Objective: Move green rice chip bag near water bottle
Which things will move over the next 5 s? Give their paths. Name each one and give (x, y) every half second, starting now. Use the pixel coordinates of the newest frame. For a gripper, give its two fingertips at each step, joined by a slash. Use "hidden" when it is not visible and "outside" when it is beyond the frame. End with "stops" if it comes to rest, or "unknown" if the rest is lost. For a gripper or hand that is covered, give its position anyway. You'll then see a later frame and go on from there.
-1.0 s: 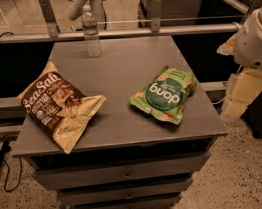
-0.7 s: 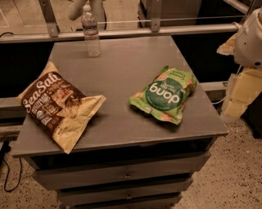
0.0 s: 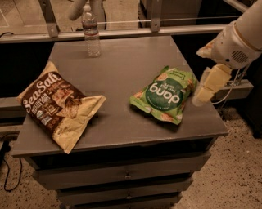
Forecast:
green rice chip bag: (164, 95) (164, 95) (164, 95) (164, 95) (165, 92) (167, 88) (169, 84) (168, 85) (162, 77) (154, 59) (148, 48)
robot gripper: (197, 103)/(197, 53) (180, 96)/(186, 56) (170, 93)/(180, 60) (168, 94)/(178, 65) (169, 86)/(176, 64) (171, 73)/(175, 60) (174, 61)/(174, 56) (173, 62)/(173, 57) (169, 55)/(169, 51) (163, 39)/(164, 35) (158, 29)/(159, 26)

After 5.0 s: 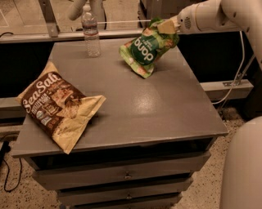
green rice chip bag: (148, 48) (143, 44) (140, 44) (135, 46) (130, 47) stops
robot gripper: (158, 29)/(159, 26) (153, 28)/(155, 25) (150, 30)/(151, 27) (145, 32)/(146, 29) (141, 35)/(142, 31) (139, 36)/(140, 32) (138, 36)/(139, 33) (135, 36)/(139, 31) (126, 37)/(138, 29) (129, 35)/(142, 28) (143, 32)/(154, 28)

